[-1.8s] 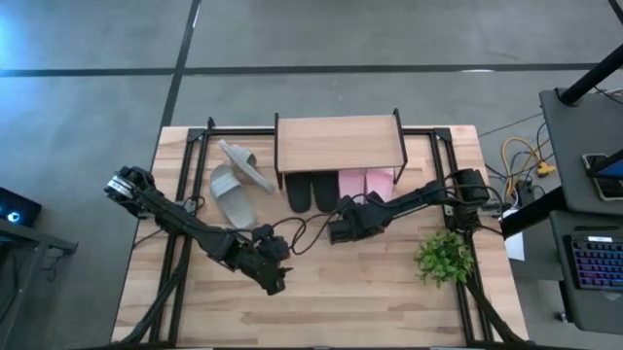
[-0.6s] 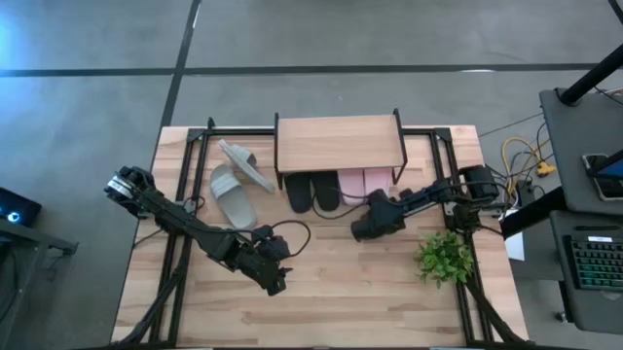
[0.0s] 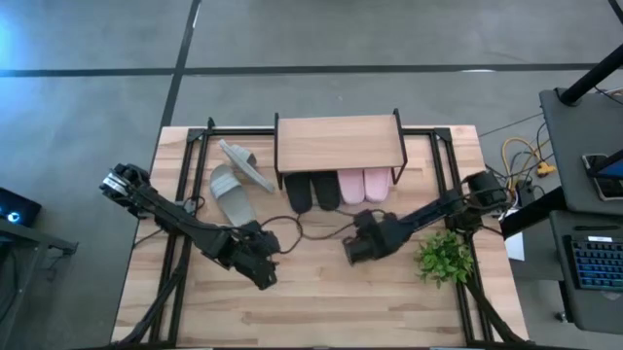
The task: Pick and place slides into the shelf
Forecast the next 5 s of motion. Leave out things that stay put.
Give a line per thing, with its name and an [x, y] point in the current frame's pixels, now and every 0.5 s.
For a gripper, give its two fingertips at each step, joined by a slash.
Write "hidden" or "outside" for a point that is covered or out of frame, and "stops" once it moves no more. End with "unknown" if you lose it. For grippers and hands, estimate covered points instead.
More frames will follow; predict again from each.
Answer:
robot's left gripper: [276, 250]/[280, 263] [266, 236]/[272, 249] [264, 236]/[270, 249] [262, 235]/[268, 248] [261, 234]/[266, 247] [250, 236]/[256, 249] [219, 221]/[230, 230] [213, 215]/[222, 227] [219, 194]/[227, 207] [216, 185]/[222, 194] [219, 186]/[223, 193]
robot's right gripper: [363, 227]/[363, 227] [356, 201]/[356, 201] [339, 213]/[339, 213] [322, 207]/[322, 207] [302, 221]/[302, 221] [292, 206]/[292, 206] [284, 233]/[284, 233] [325, 199]/[329, 191] [343, 183]/[354, 169] [338, 174]/[352, 165] [337, 174]/[350, 166]

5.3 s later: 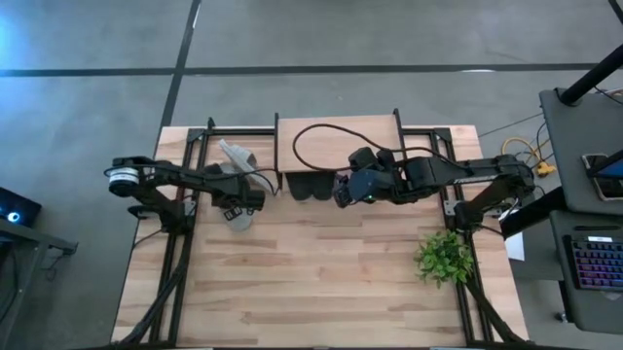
gray slide sandal: [232, 196] [232, 191] [263, 166] [296, 141] [309, 138] [322, 141] [328, 143] stops
gray slide sandal: [246, 165] [248, 164] [241, 173] [234, 182] stops
robot's left gripper: [220, 188]/[221, 191] [223, 180]/[223, 181] [262, 131]/[262, 131] [294, 111]/[294, 111] [302, 122]/[302, 122] [314, 123]/[314, 123] [319, 123]/[324, 130] [301, 120]/[307, 130] [264, 121]/[272, 132] [227, 168]/[235, 177] [222, 176]/[230, 184]
robot's right gripper: [338, 175]/[350, 165] [339, 174]/[351, 164] [349, 152]/[364, 146] [363, 137]/[379, 133] [384, 126]/[400, 122] [387, 128]/[403, 124] [387, 129]/[403, 124] [388, 128]/[404, 123] stops

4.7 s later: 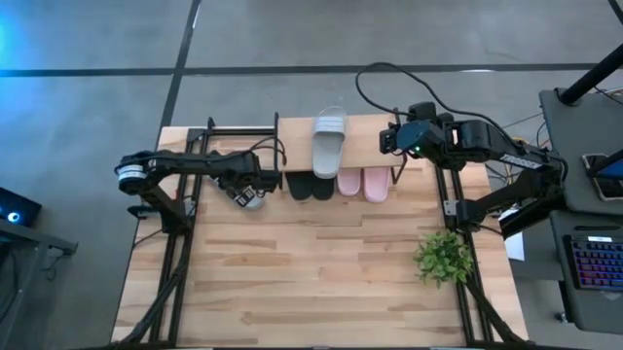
gray slide sandal: [234, 183] [234, 183] [234, 183] [234, 183] [234, 183] [234, 183] [234, 183] [234, 182] [236, 184] [245, 193] [258, 207]
robot's left gripper: [219, 176]/[227, 184] [223, 176]/[231, 184] [281, 136]/[287, 147] [322, 128]/[324, 140] [322, 125]/[325, 137] [249, 144]/[257, 154] [225, 182]/[233, 191] [224, 176]/[232, 183] [221, 174]/[224, 176] [225, 171]/[225, 171] [252, 191]/[252, 191]
robot's right gripper: [390, 124]/[406, 120] [388, 125]/[404, 121] [391, 123]/[407, 118] [391, 122]/[407, 118] [391, 124]/[407, 118] [392, 123]/[408, 117] [389, 123]/[405, 117] [381, 126]/[396, 121] [380, 127]/[395, 121] [380, 127]/[395, 121] [374, 149]/[387, 143]

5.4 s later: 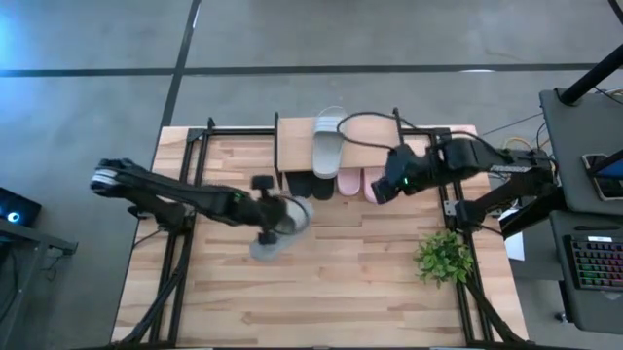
gray slide sandal: [282, 228] [304, 235] [316, 238] [316, 237] [316, 237] [315, 237] [313, 236] [318, 233] [322, 233] [333, 212] [349, 179]
robot's left gripper: [284, 207]/[284, 207] [317, 217]/[317, 218] [315, 222]/[314, 237] [272, 208]/[272, 225] [237, 210]/[240, 226] [236, 210]/[240, 226] [238, 213]/[242, 229] [235, 209]/[239, 225] [235, 207]/[239, 223] stops
robot's right gripper: [379, 188]/[392, 183] [381, 220]/[396, 215] [371, 242]/[385, 233] [345, 252]/[356, 240] [330, 251]/[340, 240] [323, 242]/[334, 232] [312, 235]/[321, 224] [317, 221]/[323, 215] [325, 220]/[325, 220] [332, 214]/[333, 214] [357, 151]/[357, 150]

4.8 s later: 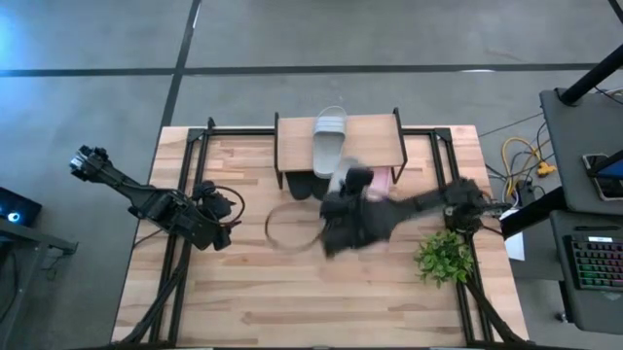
gray slide sandal: [342, 194] [360, 156] [363, 138] [357, 139] [358, 140] [360, 143] [359, 143] [357, 143] stops
robot's left gripper: [237, 206]/[242, 222] [237, 201]/[243, 217] [236, 198]/[244, 212] [236, 196]/[245, 210] [236, 196]/[245, 210] [236, 196]/[245, 210] [236, 196]/[245, 210] [236, 196]/[245, 210] [236, 196]/[245, 210] [236, 196]/[245, 210] [245, 187]/[251, 198]
robot's right gripper: [340, 184]/[340, 184] [366, 129]/[366, 129] [358, 122]/[358, 121] [349, 126]/[349, 126] [351, 131]/[351, 123] [358, 135]/[359, 124] [370, 151]/[373, 140] [395, 136]/[396, 135] [378, 142]/[378, 142] [374, 133]/[374, 133] [385, 124]/[385, 124]

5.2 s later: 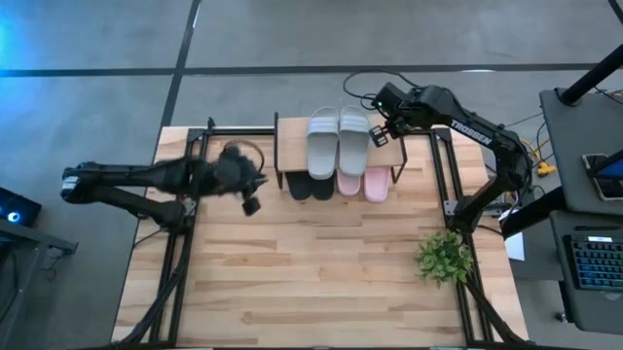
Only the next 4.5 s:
robot's left gripper: [265, 177]/[267, 180] [296, 159]/[296, 159] [310, 158]/[310, 158] [292, 156]/[292, 156] [260, 173]/[260, 173] [233, 208]/[233, 208] [230, 212]/[230, 212] [225, 207]/[225, 207] [238, 210]/[238, 210] [241, 212]/[241, 212]
robot's right gripper: [393, 130]/[393, 130] [392, 133]/[392, 133] [392, 133]/[392, 133] [384, 134]/[384, 134] [403, 139]/[403, 139] [387, 192]/[387, 192] [415, 184]/[415, 184] [428, 193]/[428, 193] [418, 201]/[418, 201] [407, 211]/[407, 211]

